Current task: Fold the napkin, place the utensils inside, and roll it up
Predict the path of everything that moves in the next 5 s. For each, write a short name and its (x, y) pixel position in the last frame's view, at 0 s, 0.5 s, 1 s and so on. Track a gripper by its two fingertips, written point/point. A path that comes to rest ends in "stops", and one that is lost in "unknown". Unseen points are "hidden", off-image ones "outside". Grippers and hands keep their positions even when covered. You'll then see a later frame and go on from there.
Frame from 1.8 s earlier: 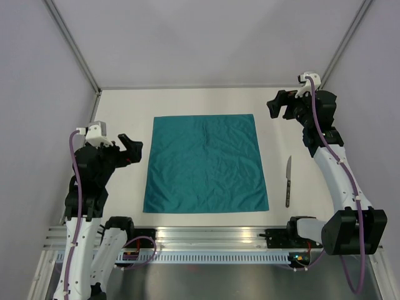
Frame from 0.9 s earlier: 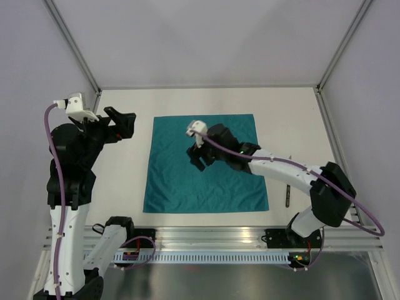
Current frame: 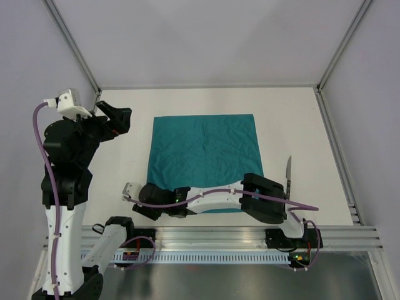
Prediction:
teal cloth napkin: (206, 164) (206, 164) (206, 164) (206, 164) (207, 164) (208, 162) (213, 160) (218, 156) (222, 154) (224, 152) (225, 150)
robot's left gripper: (108, 115)/(129, 108) (103, 120)/(125, 113) (103, 121)/(125, 114) (103, 121)/(126, 114) (102, 122)/(125, 115) (104, 123)/(126, 116) (111, 121)/(133, 114) (115, 119)/(136, 113) (118, 120)/(139, 115) (120, 120)/(141, 115) (121, 121)/(142, 116)
robot's right gripper: (144, 212)/(147, 204) (145, 213)/(147, 206) (143, 210)/(145, 206) (145, 206)/(145, 206) (141, 202)/(141, 202) (149, 179)/(149, 179) (187, 148)/(187, 148) (213, 136)/(213, 136) (226, 128)/(226, 128) (238, 123)/(238, 123) (244, 120)/(244, 120)

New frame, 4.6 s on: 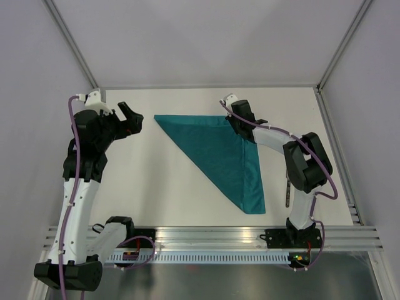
robot's left gripper: (121, 121)/(141, 116) (121, 121)/(142, 116) (121, 121)/(142, 116) (122, 122)/(142, 117) (122, 123)/(142, 118) (122, 122)/(142, 117) (123, 123)/(143, 118) (123, 123)/(143, 118) (122, 124)/(142, 120) (126, 139)/(146, 136) (130, 141)/(149, 140)
robot's right gripper: (240, 123)/(240, 123) (244, 119)/(244, 119) (246, 115)/(246, 115) (249, 112)/(249, 112) (250, 112)/(250, 112) (251, 110)/(251, 110) (252, 110)/(252, 110) (252, 110)/(252, 110) (247, 113)/(257, 107) (286, 134)/(300, 133) (286, 163)/(298, 161)

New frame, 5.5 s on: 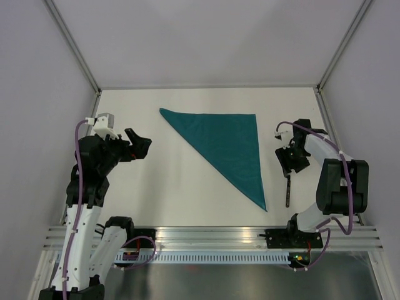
knife with dark handle: (288, 181) (288, 181) (288, 178) (288, 174) (286, 160) (281, 145) (264, 135) (232, 141) (213, 150) (208, 153) (207, 154)
robot's right gripper: (285, 175)/(296, 172) (286, 183)/(295, 179) (289, 185)/(295, 182) (292, 183)/(293, 182) (287, 160)/(288, 159) (283, 149)/(285, 148) (273, 136)/(274, 135) (229, 144)/(230, 143) (213, 153)/(214, 152) (209, 155)/(210, 155) (209, 156)/(210, 156)

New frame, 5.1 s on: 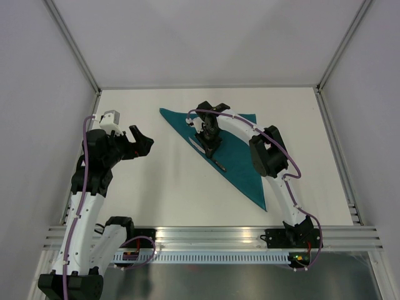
robot's left gripper: (133, 143)/(152, 140) (133, 143)/(152, 140) (131, 143)/(150, 139) (136, 133)/(153, 131) (208, 157)/(223, 170) (248, 192)/(255, 210) (267, 199)/(271, 212) (265, 203)/(269, 216) (267, 206)/(269, 213) (269, 209)/(269, 209) (267, 200)/(267, 200)
robot's right gripper: (209, 156)/(210, 156) (209, 156)/(210, 155) (206, 157)/(211, 153) (207, 144)/(214, 139) (258, 106)/(268, 105) (275, 109)/(284, 109) stops

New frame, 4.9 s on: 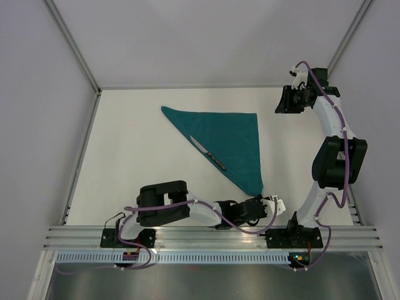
teal cloth napkin: (228, 144) (228, 144) (228, 144) (228, 144) (228, 144) (228, 144) (227, 143) (226, 141) (224, 138) (223, 136) (221, 135)
robot's left gripper: (267, 202)/(267, 202) (267, 185)/(267, 185) (266, 206)/(268, 213) (262, 205)/(264, 213) (264, 203)/(266, 211) (266, 206)/(266, 206) (265, 198)/(265, 198) (252, 176)/(252, 176) (231, 157)/(231, 157) (211, 142)/(211, 142) (204, 133)/(204, 133)

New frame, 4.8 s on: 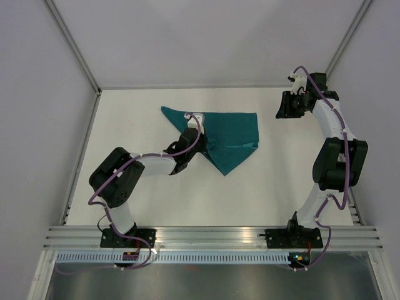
robot's left gripper: (207, 138)/(207, 138) (201, 131)/(201, 131) (200, 132)/(200, 132) (192, 134)/(199, 133) (169, 119)/(177, 115) (161, 116)/(169, 110) (162, 117)/(168, 110) (163, 113)/(167, 110) (168, 113)/(168, 113) (175, 106)/(175, 106) (196, 107)/(196, 107)

